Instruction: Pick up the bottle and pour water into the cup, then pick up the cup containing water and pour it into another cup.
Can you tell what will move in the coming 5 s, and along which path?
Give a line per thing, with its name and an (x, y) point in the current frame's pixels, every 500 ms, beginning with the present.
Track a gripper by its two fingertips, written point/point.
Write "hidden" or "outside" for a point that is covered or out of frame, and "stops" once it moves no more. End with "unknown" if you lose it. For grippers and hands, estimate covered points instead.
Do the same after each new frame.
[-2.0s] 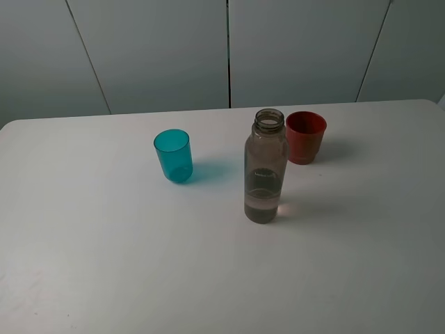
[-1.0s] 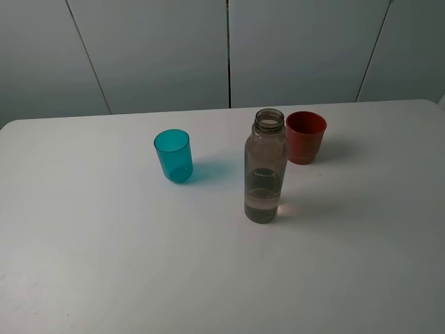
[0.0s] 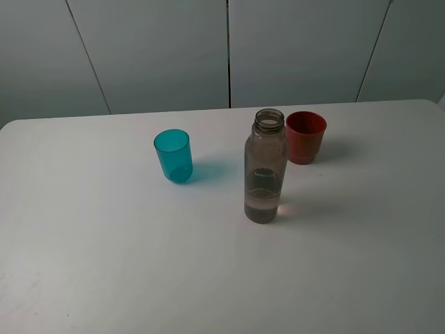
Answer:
black robot gripper: outside outside outside outside outside outside (329, 115)/(391, 89) (302, 147)/(358, 120) (276, 179)/(325, 151) (257, 190)/(303, 164) (244, 189)/(289, 166)

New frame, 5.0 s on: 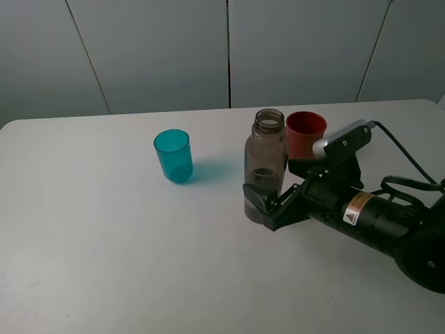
smoky transparent bottle: (265, 168) (264, 169) (262, 169) (261, 170) (247, 133) (227, 77) (217, 83) (213, 93) (219, 99) (222, 96) (224, 93)
black robot gripper: (244, 189)/(289, 166) (233, 183)/(271, 160) (231, 173)/(265, 154) (230, 168)/(260, 151) (215, 138)/(243, 114) (200, 91)/(223, 57) (196, 100)/(213, 56) (198, 113)/(206, 63) (210, 124)/(205, 77) (213, 121)/(206, 74) (214, 119)/(205, 72)

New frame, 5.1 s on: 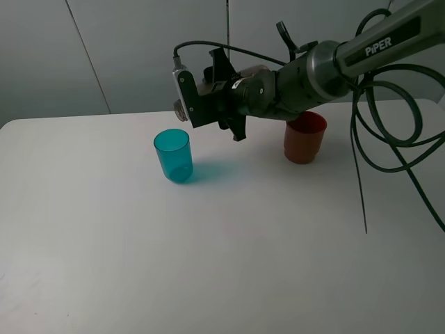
smoky transparent bottle: (224, 93) (226, 88) (221, 85) (218, 80) (217, 74) (217, 68) (215, 59) (211, 47) (209, 53) (208, 60) (219, 71)
black robot gripper: (214, 119)/(204, 72) (216, 115)/(206, 68) (213, 113)/(199, 66) (211, 111)/(194, 64) (213, 106)/(193, 60) (215, 102)/(191, 57) (215, 93)/(188, 50) (213, 79)/(180, 40) (210, 84)/(179, 47) (208, 91)/(179, 56) (212, 96)/(197, 63)

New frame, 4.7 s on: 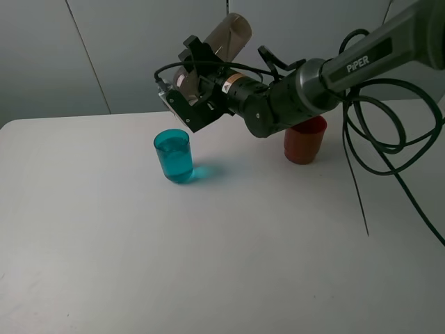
smoky transparent bottle: (208, 60) (228, 80) (248, 101) (277, 127) (279, 129) (254, 99) (236, 91) (229, 92) stops
black robot gripper: (208, 91)/(179, 55) (216, 99)/(211, 70) (224, 107)/(243, 85) (247, 125)/(279, 110) (248, 129)/(280, 112) (226, 98)/(256, 83) (212, 88)/(240, 75) (203, 88)/(236, 75) (201, 71)/(238, 57) (201, 37)/(247, 17) (206, 120)/(244, 87)

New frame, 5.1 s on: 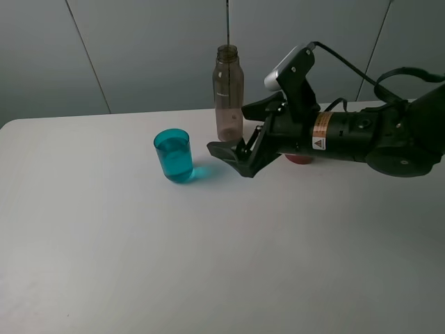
teal translucent cup: (174, 156) (174, 156) (174, 156) (174, 156) (174, 156) (174, 156) (174, 156) (169, 157) (168, 157) (173, 153) (202, 131)
black robot gripper: (208, 147)/(243, 111) (202, 170)/(231, 137) (191, 171)/(218, 139) (180, 172)/(206, 141) (171, 172)/(196, 142) (162, 170)/(187, 141) (150, 167)/(178, 138) (145, 163)/(169, 143) (144, 163)/(168, 143) (148, 159)/(173, 138) (176, 137)/(203, 117)

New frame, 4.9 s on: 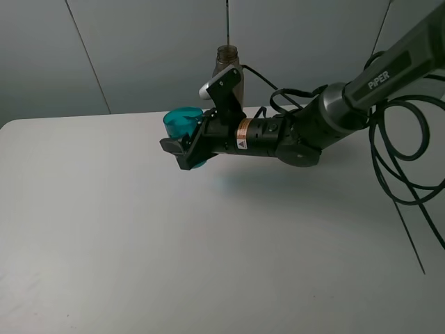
teal translucent cup: (186, 137) (249, 113) (293, 91) (332, 98) (344, 106) (350, 103) (347, 102) (345, 101) (343, 99) (346, 98) (345, 101)
black robot gripper: (161, 143)/(186, 122) (221, 117)/(249, 100) (264, 94)/(293, 79) (304, 100)/(334, 86) (316, 114)/(343, 92) (322, 111)/(347, 87) (321, 113)/(344, 84) (320, 114)/(342, 82) (320, 113)/(340, 77) (325, 114)/(341, 75) (327, 120)/(338, 77)

